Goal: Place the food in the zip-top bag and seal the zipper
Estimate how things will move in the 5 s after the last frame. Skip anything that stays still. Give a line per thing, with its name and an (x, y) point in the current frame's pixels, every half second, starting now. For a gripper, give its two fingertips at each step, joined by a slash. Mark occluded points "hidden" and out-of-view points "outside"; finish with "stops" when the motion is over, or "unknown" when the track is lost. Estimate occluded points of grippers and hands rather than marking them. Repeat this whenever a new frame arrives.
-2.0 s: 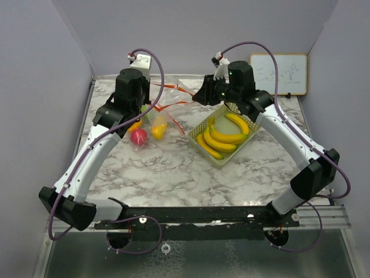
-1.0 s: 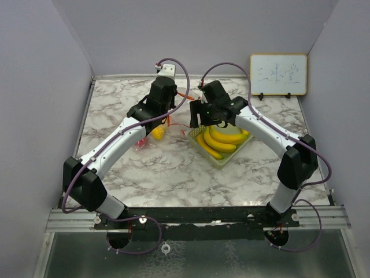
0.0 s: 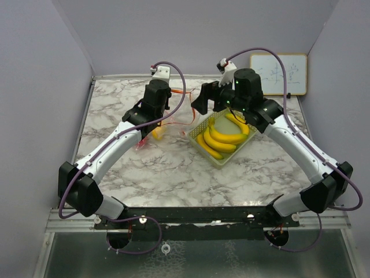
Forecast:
clear zip-top bag with orange zipper: (180, 108) (180, 107) (180, 107) (180, 107) (180, 105) (185, 104) (195, 103) (199, 101) (202, 102) (208, 103) (199, 97)
bunch of yellow bananas: (223, 138) (223, 138) (223, 138) (225, 137) (228, 113) (209, 96) (202, 93) (202, 91) (206, 96) (209, 91) (198, 100)
robot's left gripper: (161, 95)/(161, 95) (160, 95)/(160, 95) (159, 95)/(159, 95) (159, 96)/(159, 96) (161, 93)/(161, 93) (172, 93)/(172, 93) (182, 90)/(182, 90) (186, 88)/(186, 88) (187, 86)/(187, 86) (192, 91)/(192, 91) (195, 81)/(195, 81)
robot's right gripper: (192, 104)/(210, 97) (201, 114)/(220, 110) (203, 129)/(216, 127) (208, 130)/(213, 129) (211, 104)/(217, 102) (205, 87)/(206, 82) (207, 83)/(203, 80) (208, 78)/(203, 77) (208, 83)/(206, 83) (209, 75)/(211, 74) (202, 82)/(210, 80)

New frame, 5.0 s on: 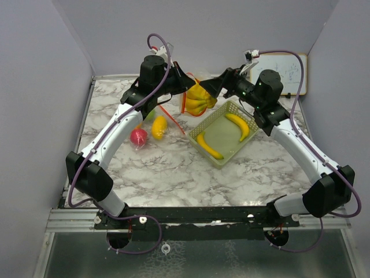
clear zip-top bag with orange zipper: (199, 97) (195, 107) (192, 105) (191, 102) (192, 100) (196, 97) (194, 108) (180, 118) (180, 108) (178, 116) (177, 117)
bunch of yellow bananas: (198, 100) (197, 113) (193, 109) (191, 107) (192, 105) (197, 101) (196, 111) (180, 123) (179, 108) (178, 118) (177, 119)
robot's left gripper: (195, 82)/(195, 82) (192, 90)/(192, 90) (192, 87)/(192, 87) (194, 85)/(194, 85) (195, 83)/(195, 83) (193, 90)/(193, 90) (177, 94)/(177, 94) (171, 113)/(171, 113) (175, 100)/(175, 100) (173, 104)/(173, 104) (171, 105)/(171, 105)
robot's right gripper: (201, 82)/(213, 79) (211, 81)/(227, 77) (210, 107)/(221, 105) (199, 106)/(208, 103) (193, 99)/(199, 97) (201, 82)/(204, 82) (199, 94)/(202, 93) (207, 105)/(222, 96) (206, 140)/(218, 134) (202, 147)/(213, 143) (207, 148)/(213, 146)

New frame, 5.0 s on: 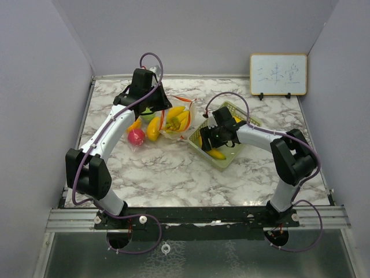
clear zip-top bag with orange zipper: (177, 117) (177, 118) (180, 118) (186, 117) (180, 116) (183, 114) (184, 114) (182, 114) (181, 115) stops
bunch of yellow bananas: (177, 119) (176, 120) (181, 120) (186, 119) (179, 122) (184, 119) (185, 118) (183, 117) (183, 118) stops
single yellow banana: (210, 149) (212, 125) (186, 109) (183, 90) (186, 111) (184, 115) (185, 114) (184, 114) (183, 115) stops
single yellow banana: (241, 125) (240, 126) (239, 126) (239, 126) hidden (239, 126) (240, 126) (241, 125) (236, 121) (213, 108) (196, 117)
robot's left gripper: (171, 105)/(171, 105) (171, 107)/(171, 107) (175, 106)/(175, 106) (182, 103)/(182, 103) (183, 104)/(183, 104) (183, 102)/(183, 102) (183, 101)/(183, 101) (180, 101)/(181, 101) (180, 102)/(180, 102) (180, 103)/(180, 103) (178, 105)/(178, 105)
robot's right gripper: (203, 149)/(212, 145) (210, 132)/(215, 130) (181, 110)/(183, 107) (177, 95)/(181, 91) (182, 107)/(196, 94) (200, 94)/(221, 86) (226, 121)/(240, 119) (232, 127)/(246, 124) (238, 130)/(242, 129) (210, 115)/(214, 113) (193, 123)/(195, 125)

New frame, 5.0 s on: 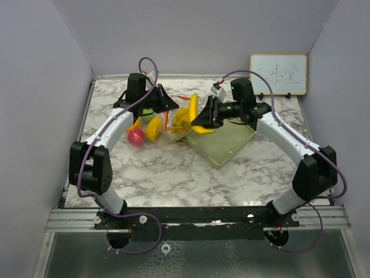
clear zip-top bag with orange zipper: (180, 118) (182, 113) (185, 122) (183, 125) (182, 122) (182, 116) (181, 114) (182, 115) (183, 116) (184, 127) (186, 126)
bunch of yellow bananas: (181, 120) (182, 116) (183, 126) (181, 129) (180, 126) (180, 120) (179, 118) (181, 119) (184, 121) (185, 128) (187, 127)
single yellow banana: (182, 117) (181, 112) (183, 123) (182, 125) (181, 122) (181, 118) (180, 117) (182, 117) (184, 119) (185, 126) (188, 125)
single yellow banana: (195, 117) (194, 127) (192, 123) (191, 127) (190, 123) (190, 116) (189, 113) (189, 114) (190, 115) (189, 121) (192, 121)
robot's left gripper: (178, 106)/(178, 106) (180, 101)/(180, 101) (189, 110)/(189, 110) (185, 116)/(185, 116) (181, 110)/(181, 110) (185, 102)/(185, 102) (186, 99)/(186, 99) (185, 101)/(185, 101) (176, 110)/(176, 110) (178, 122)/(178, 122) (187, 120)/(187, 120)
robot's right gripper: (192, 124)/(195, 127) (192, 134)/(194, 138) (188, 129)/(191, 133) (187, 111)/(197, 123) (201, 115)/(213, 120) (196, 118)/(207, 120) (192, 111)/(201, 112) (198, 108)/(200, 108) (188, 98)/(191, 98) (186, 106)/(195, 107) (187, 101)/(197, 105)

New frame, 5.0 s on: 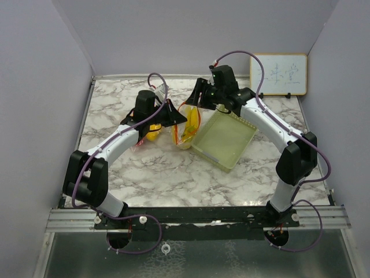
clear zip-top bag with orange zipper: (186, 126) (188, 127) (188, 130) (181, 123) (165, 148) (162, 152) stops
bunch of yellow bananas: (187, 127) (188, 130) (188, 134) (182, 121) (172, 145) (171, 148) stops
single yellow banana: (188, 125) (190, 128) (190, 131) (183, 121) (169, 145) (168, 148) stops
single yellow banana: (193, 121) (195, 123) (193, 127) (181, 122) (160, 147) (157, 151) stops
light green plastic basket: (225, 138) (227, 139) (228, 139) (230, 138) (233, 139) stops
robot's left gripper: (187, 119)/(187, 119) (190, 123)/(190, 123) (188, 122)/(189, 122) (156, 90)/(173, 101) (168, 90)/(177, 107) (142, 87)/(160, 95) (106, 115)/(122, 110) (114, 132)/(127, 125) (127, 148)/(139, 141) (122, 147)/(136, 142) (131, 147)/(141, 145)
robot's right gripper: (187, 102)/(197, 105) (186, 95)/(198, 100) (191, 100)/(192, 101) (183, 89)/(185, 89) (183, 101)/(184, 100) (188, 146)/(194, 138) (160, 166)/(168, 155) (147, 164)/(160, 151) (172, 146)/(188, 137) (177, 150)/(193, 141) (187, 146)/(203, 137)

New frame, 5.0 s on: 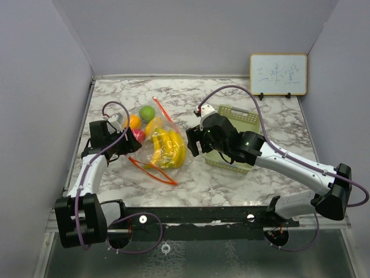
clear zip-top bag with orange zipper: (163, 152) (165, 152) (167, 153) (164, 141) (168, 137) (175, 131) (176, 129) (174, 130) (172, 133) (185, 145) (190, 148)
bunch of yellow bananas: (172, 148) (173, 149) (174, 149) (170, 138) (172, 133) (175, 127) (175, 125) (174, 128) (172, 134) (185, 150) (190, 154)
single yellow banana: (168, 148) (169, 149) (170, 149) (169, 137) (171, 133) (175, 127) (175, 126) (173, 129) (171, 134) (183, 152) (188, 156)
single yellow banana: (157, 151) (157, 152) (159, 154) (160, 138) (163, 136) (170, 130) (171, 129) (169, 131) (168, 136) (178, 144) (183, 147)
robot's left gripper: (132, 146)/(141, 145) (137, 151)/(147, 149) (150, 151)/(150, 151) (158, 127)/(158, 127) (166, 119)/(166, 119) (171, 116)/(171, 116) (173, 114)/(173, 114) (173, 115)/(173, 115) (174, 113)/(176, 111) (158, 99)/(164, 106) (161, 106)/(161, 125)
robot's right gripper: (189, 145)/(205, 136) (195, 144)/(211, 136) (197, 144)/(213, 136) (193, 147)/(207, 137) (181, 149)/(193, 139) (171, 145)/(184, 135) (164, 138)/(182, 123) (169, 137)/(184, 126) (184, 131)/(185, 130) (196, 135)/(197, 134) (201, 132)/(202, 131)

